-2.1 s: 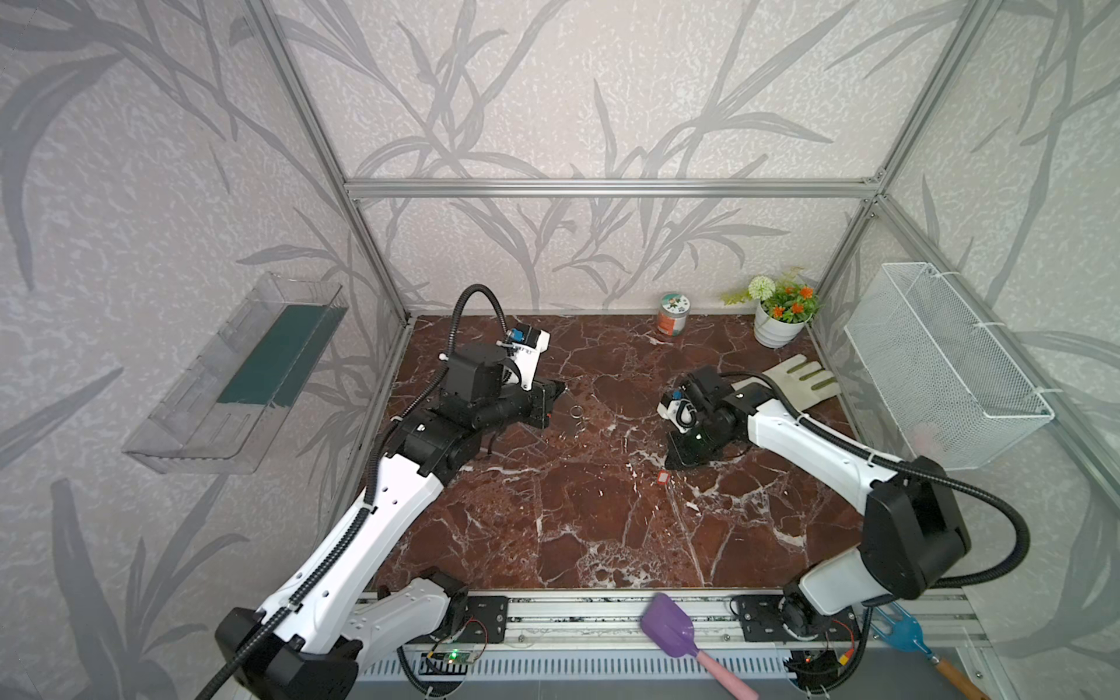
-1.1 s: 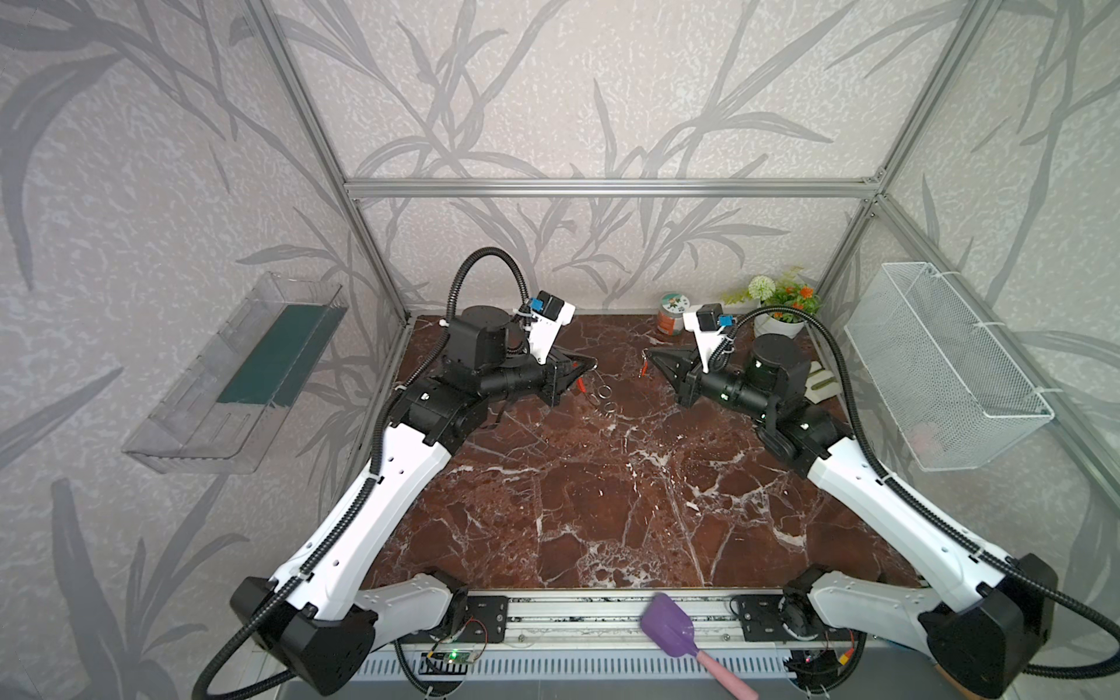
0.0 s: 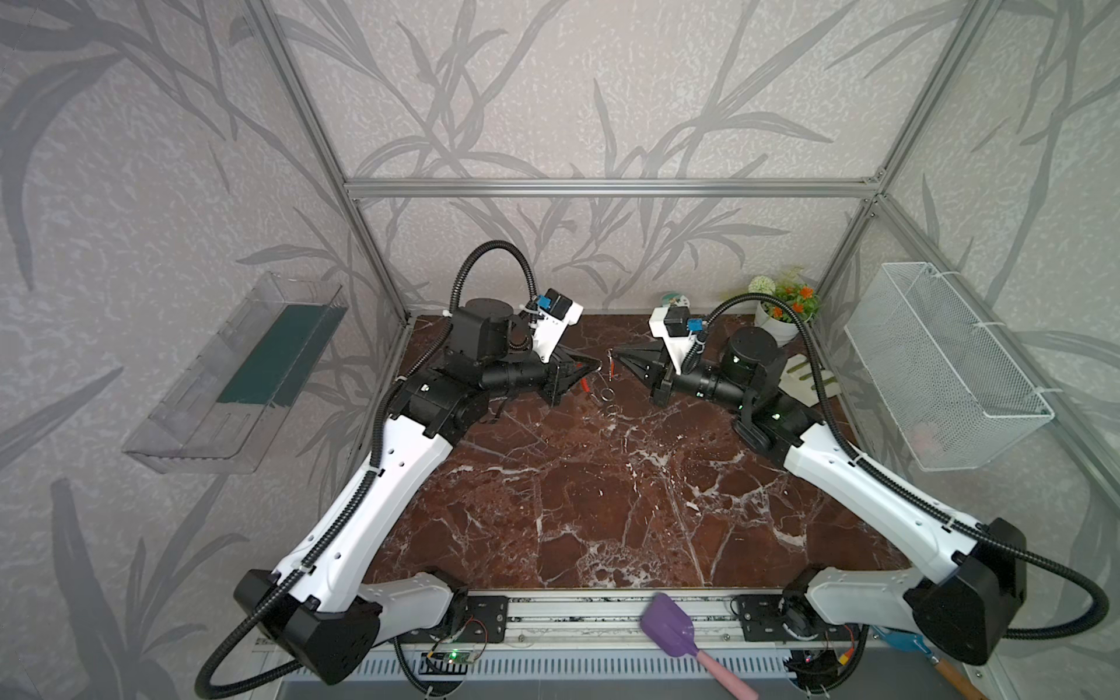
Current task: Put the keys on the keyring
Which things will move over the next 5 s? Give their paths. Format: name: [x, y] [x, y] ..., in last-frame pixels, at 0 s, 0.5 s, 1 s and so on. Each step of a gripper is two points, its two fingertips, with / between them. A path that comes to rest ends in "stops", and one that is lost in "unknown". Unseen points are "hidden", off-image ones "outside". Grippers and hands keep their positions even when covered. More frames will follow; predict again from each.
robot's right gripper: [612, 353]/[613, 352] [610, 357]/[611, 356] [607, 360]/[608, 360] [607, 360]/[608, 359] [607, 360]/[607, 359] [607, 359]/[607, 358] [606, 359]/[607, 358] [606, 360]/[606, 359] [605, 361]/[606, 361] [603, 370]/[603, 370] [602, 373]/[605, 366]

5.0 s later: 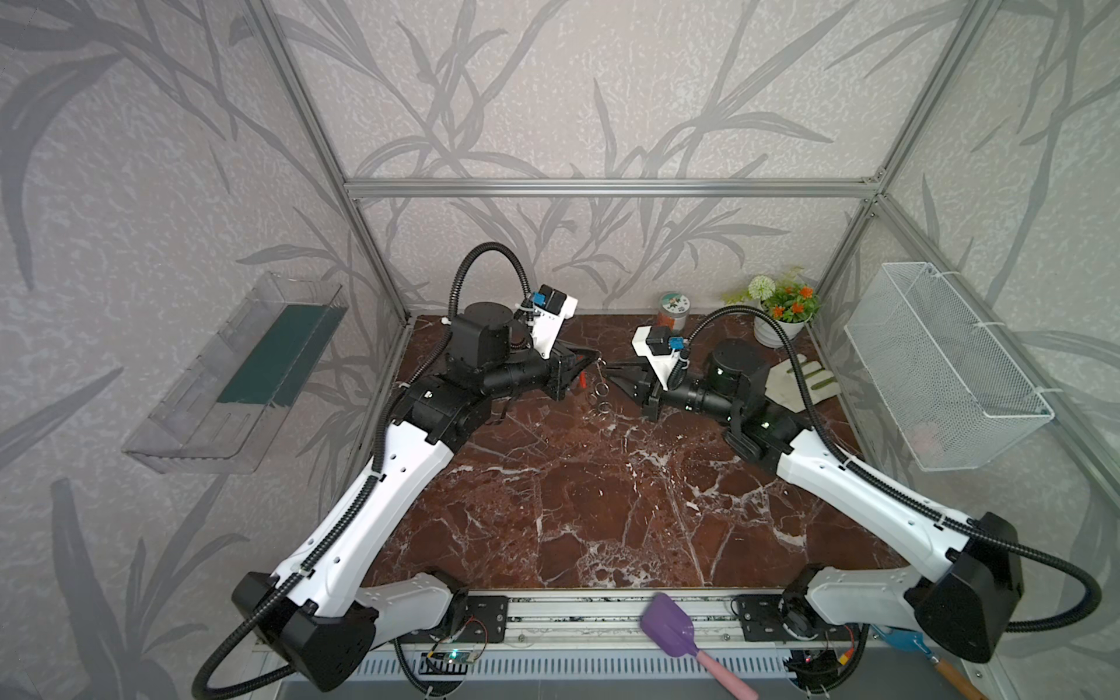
metal keyring: [600, 376] [609, 359] [615, 348] [617, 354] [619, 369] [622, 385] [622, 396] [620, 403] [618, 409] stops
red-headed key: [581, 380] [585, 364] [591, 355] [597, 359] [597, 372] [597, 386] [597, 396] [598, 402] [599, 408] [603, 409] [608, 408]
red-headed key: [602, 374] [610, 353] [616, 340] [618, 347] [619, 361] [621, 375] [621, 386] [620, 393] [619, 401] stops
robot's left gripper: [594, 353]/[595, 353] [598, 337]/[599, 338] [606, 326]/[607, 327] [609, 328]/[610, 329] [607, 331]/[610, 333] [603, 348]/[609, 353] [604, 373]/[610, 377] [605, 380]/[610, 385] [612, 387]/[615, 389] stops
robot's right gripper: [602, 373]/[605, 366] [621, 351]/[630, 340] [619, 330]/[623, 323] [614, 328]/[616, 325] [613, 330]/[614, 330] [619, 355]/[619, 355] [616, 382]/[616, 381] stops

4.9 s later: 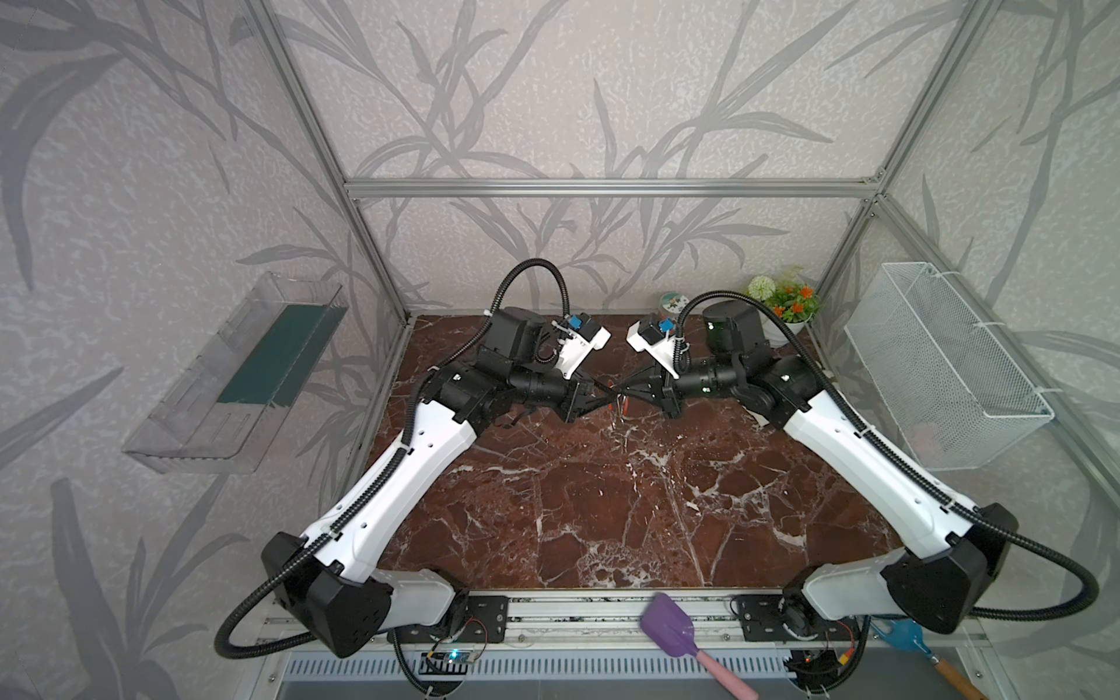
metal keyring: [619, 413] [619, 408] [621, 409] [623, 409] [626, 391] [629, 377] stops
red-headed key: [609, 408] [605, 408] [603, 410] [600, 411] [606, 390] [610, 372] [610, 370] [610, 371] [609, 373] [603, 376] [620, 364]
red-headed key: [621, 402] [623, 404] [623, 404] [623, 404] [630, 382] [633, 364] [630, 363] [628, 365] [629, 366] [621, 367] [633, 362]
robot's left gripper: [614, 394]/[615, 396] [611, 388]/[613, 390] [614, 391]/[616, 393] [616, 393]/[617, 393] [618, 372]/[619, 373] [622, 347]/[623, 348] stops
robot's right gripper: [616, 389]/[616, 388] [617, 393]/[617, 392] [617, 392]/[618, 392] [618, 393]/[618, 392] [631, 381]/[636, 370] [639, 357]/[647, 345] [634, 358]/[641, 346] [633, 359]/[638, 350] [632, 363]/[634, 359] [627, 367]/[629, 364] [640, 361]/[645, 353]

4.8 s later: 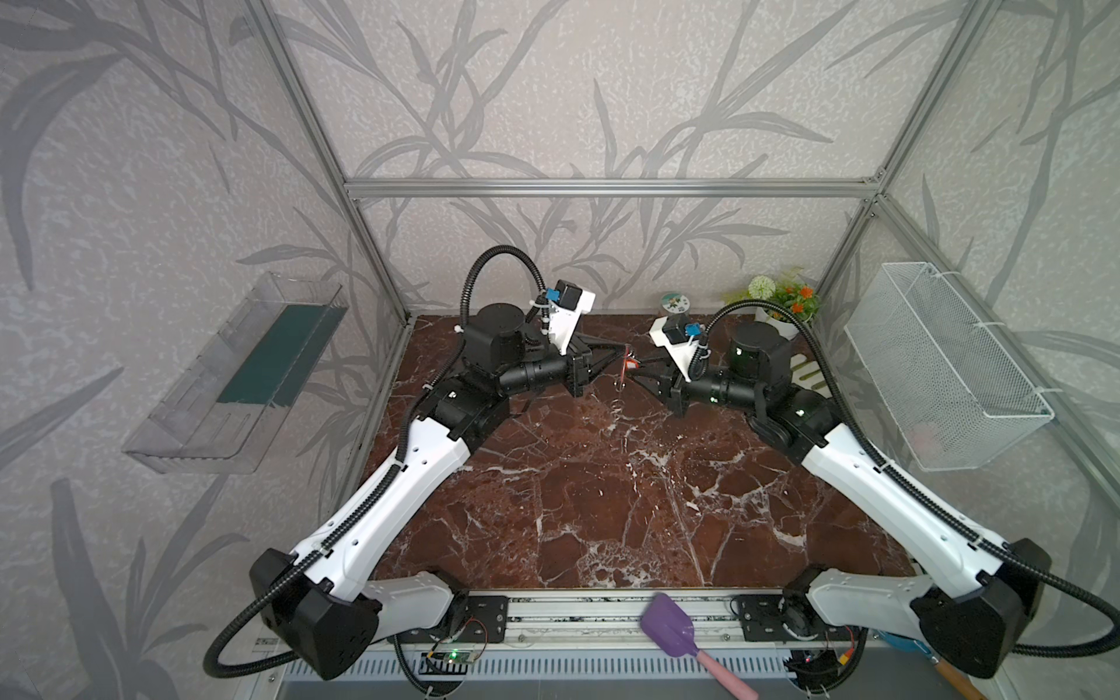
robot's right gripper: [628, 371]/[633, 363] [639, 345]/[644, 337] [635, 345]/[639, 336] [639, 353]/[644, 344] [634, 357]/[635, 355] [632, 360]/[632, 359] [635, 364]/[639, 357] [640, 340]/[643, 333] [629, 347]/[630, 343] [629, 347]/[629, 346] [632, 359]/[632, 359]

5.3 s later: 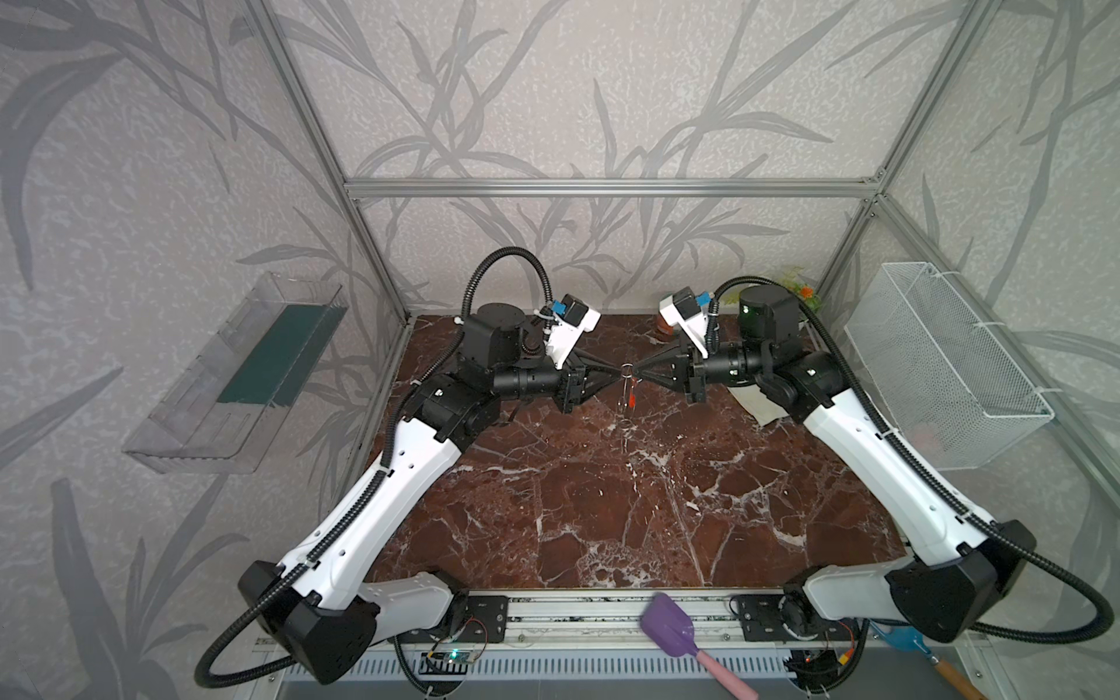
robot's left gripper: [615, 369]/[620, 376] [618, 385]/[622, 389] [625, 391]/[627, 393] [627, 386]/[628, 387] [631, 372]/[631, 373] [630, 370]/[631, 371] [631, 370]/[631, 371] [630, 370]/[631, 370] [629, 367]/[630, 368] [632, 355]/[633, 356] [631, 357]/[631, 357]
robot's right gripper: [633, 370]/[633, 370] [629, 392]/[629, 392] [629, 393]/[629, 392] [638, 385]/[638, 379] [645, 363]/[645, 359] [640, 367]/[640, 365] [640, 369]/[639, 365] [638, 369]/[638, 368] [638, 371]/[638, 371] [631, 381]/[631, 381] [648, 369]/[649, 366]

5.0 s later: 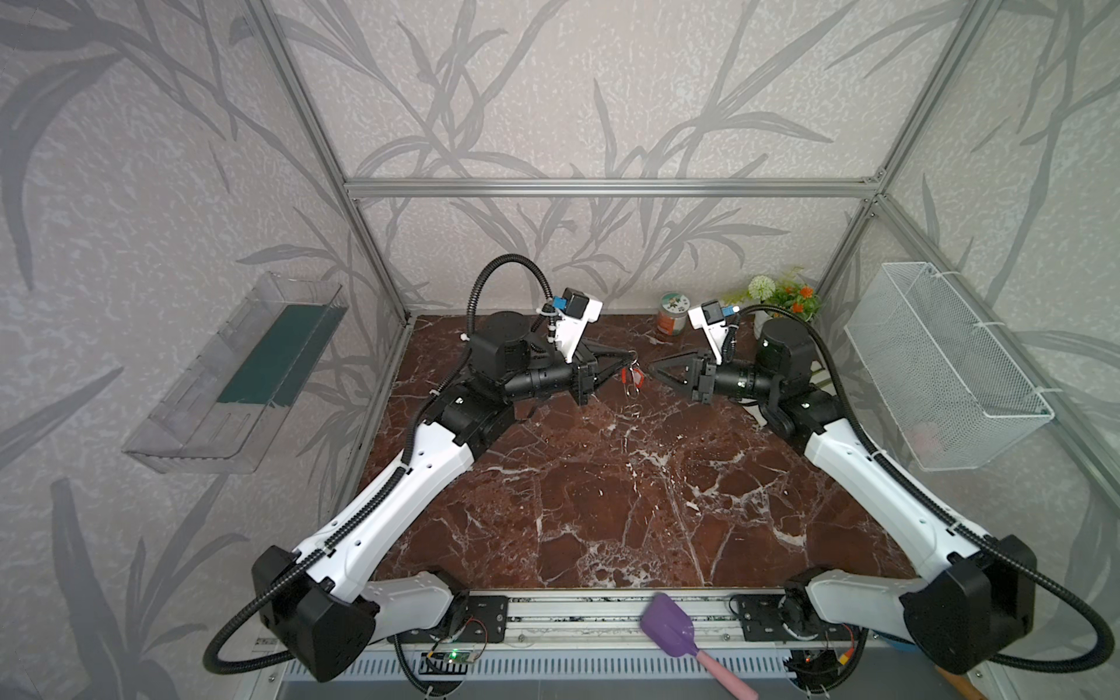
metal keyring: [633, 378] [632, 380] [630, 382] [630, 385] [628, 418] [627, 425] [633, 432] [632, 431] [633, 418] [634, 403] [635, 388]
red-headed key: [625, 376] [627, 379] [628, 383] [632, 387] [623, 415] [623, 420] [625, 432] [617, 428] [621, 416] [626, 402] [632, 388]
red-headed key: [637, 376] [636, 380] [636, 384] [637, 389] [630, 416] [627, 420] [639, 434] [639, 430] [639, 417] [640, 402] [640, 388]
robot's left gripper: [631, 357]/[631, 357] [631, 355]/[632, 356] [632, 356]/[632, 356] [627, 364]/[633, 370] [622, 391]/[627, 398] [619, 407]/[623, 412] [627, 414]/[630, 418] [629, 414]/[630, 415] [634, 389]/[634, 389] [635, 370]/[636, 371] [634, 367]/[635, 368]
robot's right gripper: [648, 369]/[649, 366] [641, 357]/[642, 352] [634, 356]/[634, 355] [635, 368]/[635, 368] [629, 407]/[629, 406] [630, 416]/[630, 416] [630, 416]/[630, 416] [631, 416]/[631, 415] [647, 382]/[649, 376] [648, 364]/[648, 361] [646, 370]/[646, 368]

